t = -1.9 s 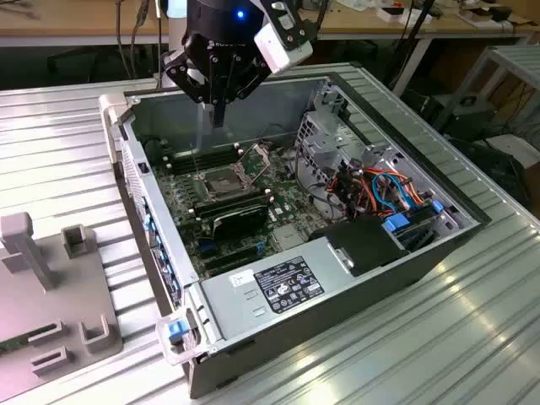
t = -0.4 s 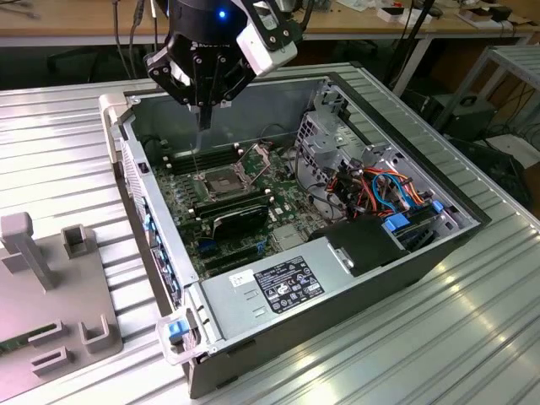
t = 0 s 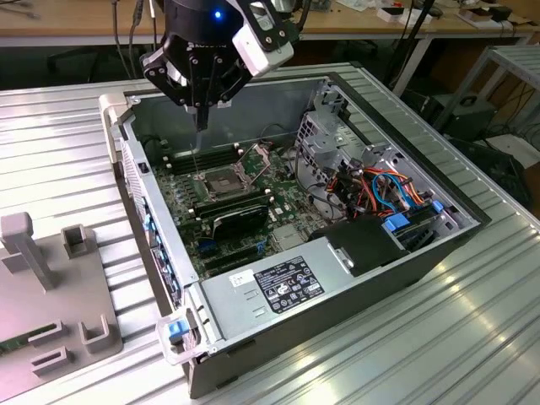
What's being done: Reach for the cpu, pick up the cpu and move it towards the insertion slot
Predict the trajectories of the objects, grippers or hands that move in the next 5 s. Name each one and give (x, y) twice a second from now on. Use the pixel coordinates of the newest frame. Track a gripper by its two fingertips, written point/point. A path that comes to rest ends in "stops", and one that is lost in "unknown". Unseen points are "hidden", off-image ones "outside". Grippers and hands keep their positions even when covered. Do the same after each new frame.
gripper: (202, 132)/(201, 132) (198, 133)/(197, 133) (193, 133)/(193, 134) (189, 134)/(189, 134) (185, 135)/(185, 135) (181, 136)/(181, 136) (175, 137)/(175, 137) (172, 137)/(171, 137) (165, 138)/(165, 138) (158, 140)/(158, 140) (155, 140)/(154, 140)

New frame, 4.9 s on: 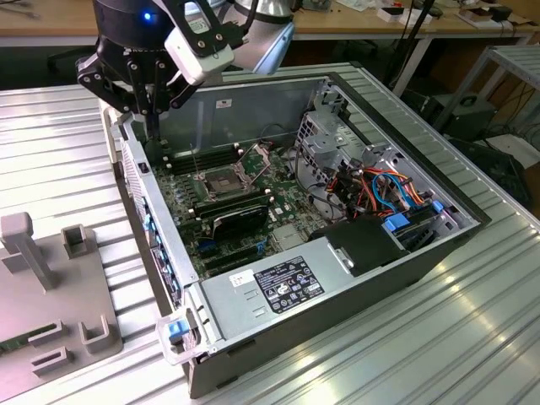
gripper: (155, 140)/(155, 140) (150, 141)/(149, 141) (143, 142)/(143, 142) (139, 143)/(138, 143) (133, 144)/(132, 144) (129, 145)/(129, 145) (126, 145)/(125, 145) (122, 146)/(121, 146) (114, 148)/(114, 148) (104, 151)/(103, 151) (99, 152)/(98, 152)

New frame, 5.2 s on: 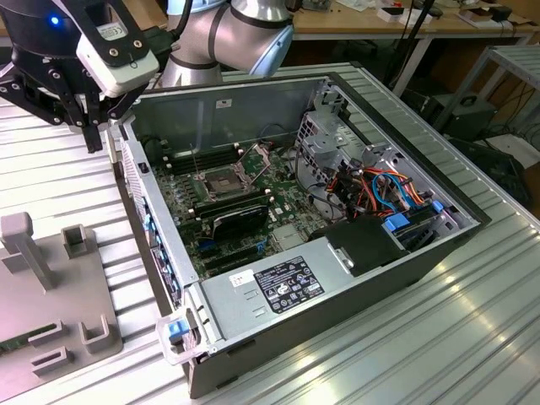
gripper: (99, 152)/(98, 152) (98, 152)/(97, 152) (90, 153)/(90, 154) (83, 155)/(83, 155) (79, 156)/(78, 156) (72, 159)/(72, 159) (61, 162)/(61, 162) (51, 164)/(51, 164) (40, 167)/(40, 167) (31, 169)/(30, 169) (22, 171)/(22, 171)

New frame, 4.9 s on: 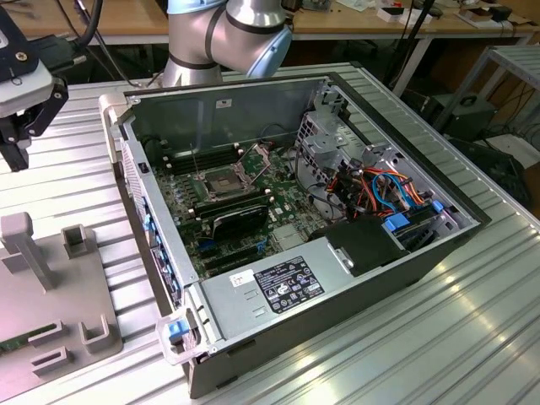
gripper: (24, 171)/(24, 171) (10, 175)/(9, 175) outside outside outside outside outside outside stops

